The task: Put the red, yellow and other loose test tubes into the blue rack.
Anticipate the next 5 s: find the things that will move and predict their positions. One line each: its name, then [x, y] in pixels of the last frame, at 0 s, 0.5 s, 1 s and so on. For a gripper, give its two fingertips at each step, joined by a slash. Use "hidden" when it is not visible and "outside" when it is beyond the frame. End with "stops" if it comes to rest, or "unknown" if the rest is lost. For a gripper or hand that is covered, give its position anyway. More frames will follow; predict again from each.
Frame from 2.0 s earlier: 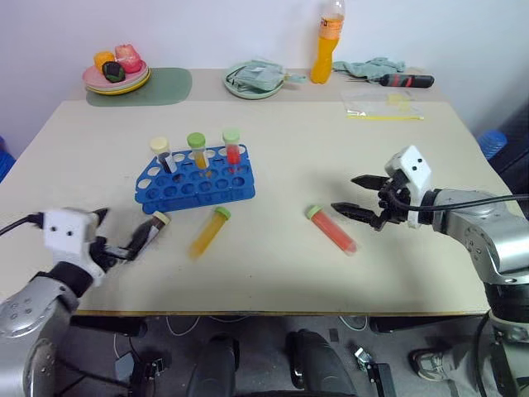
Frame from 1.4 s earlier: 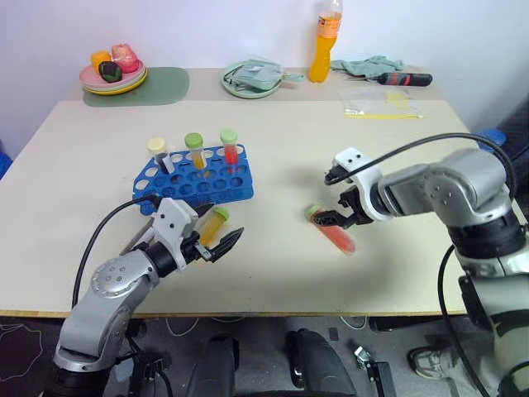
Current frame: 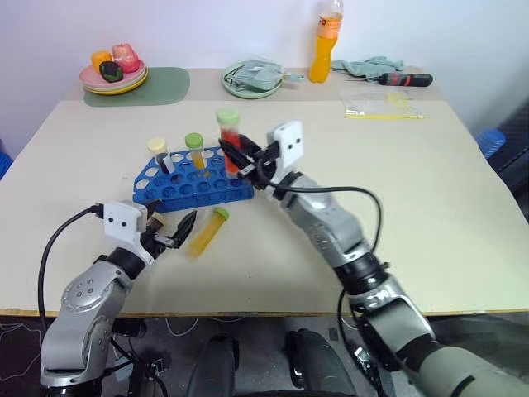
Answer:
red test tube with green cap: [231, 144] [225, 155] [227, 161] [229, 168] [229, 173] [227, 173] [231, 173] [232, 173] [236, 172] stops
yellow test tube with green cap: [208, 232] [205, 233] [203, 234] [203, 234] [202, 234] [201, 235] [198, 226] [178, 187] [198, 155] [200, 160] [203, 165]
left gripper: [161, 199]/[197, 210] [169, 197]/[205, 208] [176, 197]/[212, 209] [176, 200]/[212, 212] [177, 208]/[211, 221] [183, 224]/[210, 236] [193, 218]/[207, 224] [173, 177]/[186, 182] [187, 141]/[206, 144] [189, 147]/[208, 149] [192, 154]/[210, 154]
right gripper: [218, 140]/[238, 134] [214, 151]/[232, 145] [214, 156]/[233, 148] [211, 159]/[236, 144] [218, 164]/[246, 142] [249, 194]/[265, 159] [248, 234]/[255, 191] [246, 236]/[254, 194] [241, 232]/[255, 194] stops

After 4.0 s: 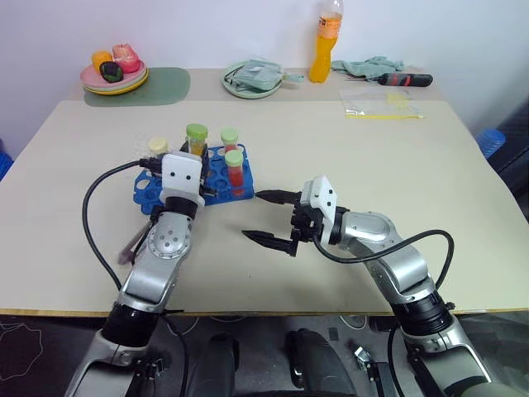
yellow test tube with green cap: [198, 155] [200, 160] [203, 165] [203, 172] [198, 177] [195, 178] [196, 177] [199, 177] stops
dark brown test tube with cream cap: [144, 238] [144, 238] [144, 238] [144, 238] [141, 239] [138, 240] [141, 223] [147, 194] [153, 165] [158, 169] [160, 170]
left gripper: [187, 141]/[206, 144] [189, 147]/[208, 149] [192, 154]/[210, 154] [172, 140]/[205, 141] [102, 171]/[150, 181] [102, 216]/[138, 234] [128, 210]/[154, 224] [136, 185]/[157, 191] [143, 160]/[161, 157] [148, 166]/[167, 162] [151, 168]/[169, 164]

